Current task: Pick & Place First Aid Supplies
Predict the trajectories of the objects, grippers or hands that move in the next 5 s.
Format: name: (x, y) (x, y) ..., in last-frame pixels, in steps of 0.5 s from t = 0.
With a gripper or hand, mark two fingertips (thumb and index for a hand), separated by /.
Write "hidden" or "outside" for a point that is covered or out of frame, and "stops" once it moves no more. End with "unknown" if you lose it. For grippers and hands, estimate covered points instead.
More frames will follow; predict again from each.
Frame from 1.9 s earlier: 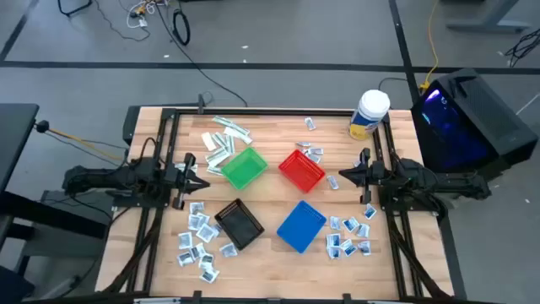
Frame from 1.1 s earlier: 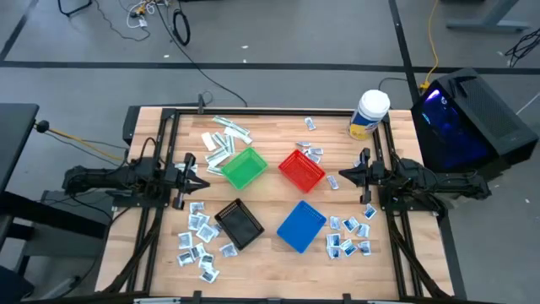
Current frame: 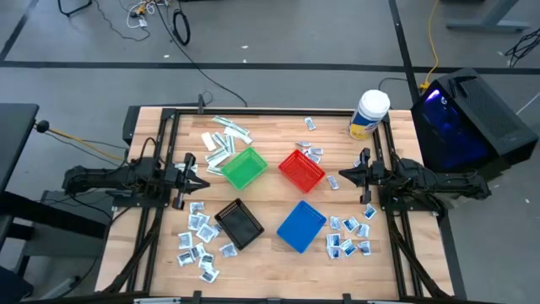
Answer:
robot's right gripper: (339, 173)/(339, 172) (339, 173)/(339, 172) (339, 173)/(339, 172) (340, 171)/(340, 171) (356, 160)/(356, 160) (380, 148)/(380, 148) (418, 125)/(418, 125) (456, 91)/(455, 90) (482, 53)/(482, 53) (450, 55)/(449, 55) (381, 91)/(381, 91)

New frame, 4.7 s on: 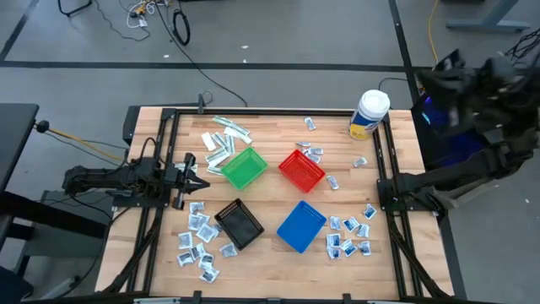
robot's right gripper: (411, 74)/(411, 74) (371, 92)/(371, 92) (349, 92)/(350, 91) (329, 106)/(330, 105) (348, 114)/(348, 113) (355, 118)/(356, 118) (359, 145)/(359, 145) (358, 149)/(358, 149) (356, 153)/(355, 148) (358, 157)/(356, 142) (361, 167)/(358, 152)

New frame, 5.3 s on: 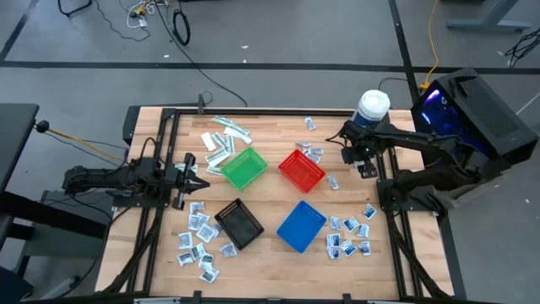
robot's right gripper: (359, 168)/(356, 154) (360, 172)/(357, 157) (360, 170)/(358, 156) (359, 169)/(357, 158) (359, 168)/(358, 161) (358, 165)/(358, 162) (356, 160)/(355, 157) (340, 148)/(340, 145) (319, 150)/(318, 146) (300, 165)/(299, 161) (297, 167)/(297, 164)

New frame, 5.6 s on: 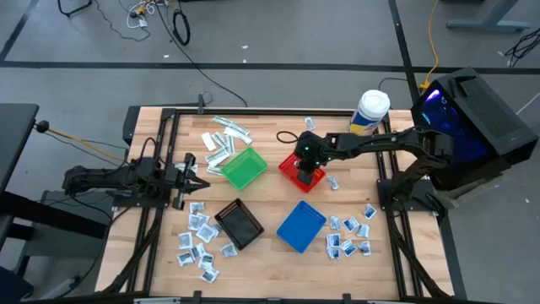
robot's right gripper: (297, 168)/(299, 165) (298, 171)/(299, 168) (297, 175)/(301, 166) (306, 166)/(309, 155) (322, 166)/(326, 155) (332, 174)/(337, 163) (335, 182)/(342, 172) (336, 189)/(344, 180) (333, 185)/(342, 177) (328, 188)/(338, 181) (328, 189)/(338, 182)

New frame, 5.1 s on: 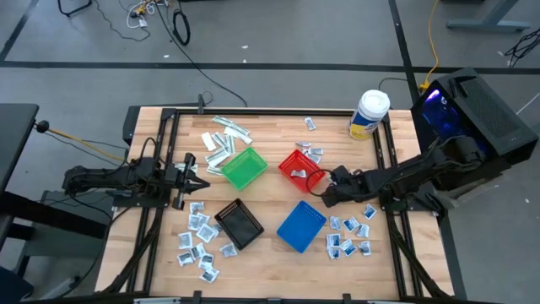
small white and blue packet: (332, 182) (332, 182) (332, 182) (332, 181) (332, 180) (329, 179) (323, 177) (313, 171) (306, 173) (305, 182) (305, 182)
robot's right gripper: (327, 189)/(337, 183) (328, 188)/(338, 183) (330, 187)/(338, 183) (332, 187)/(336, 184) (334, 188)/(337, 185) (335, 188)/(339, 185) (324, 183)/(327, 179) (309, 175)/(312, 170) (309, 173)/(313, 167) (309, 173)/(315, 163) (318, 149)/(324, 139)

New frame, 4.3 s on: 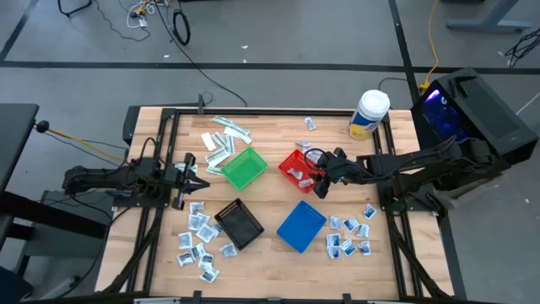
human hand: outside outside outside outside outside outside (329, 301)/(352, 289) (318, 300)/(345, 284) (311, 299)/(341, 281) stops
robot's right gripper: (308, 175)/(314, 166) (314, 159)/(321, 149) (321, 140)/(328, 132) (318, 127)/(326, 119) (307, 118)/(316, 111) (308, 116)/(319, 110) (307, 119)/(319, 112) (307, 125)/(319, 119) stops

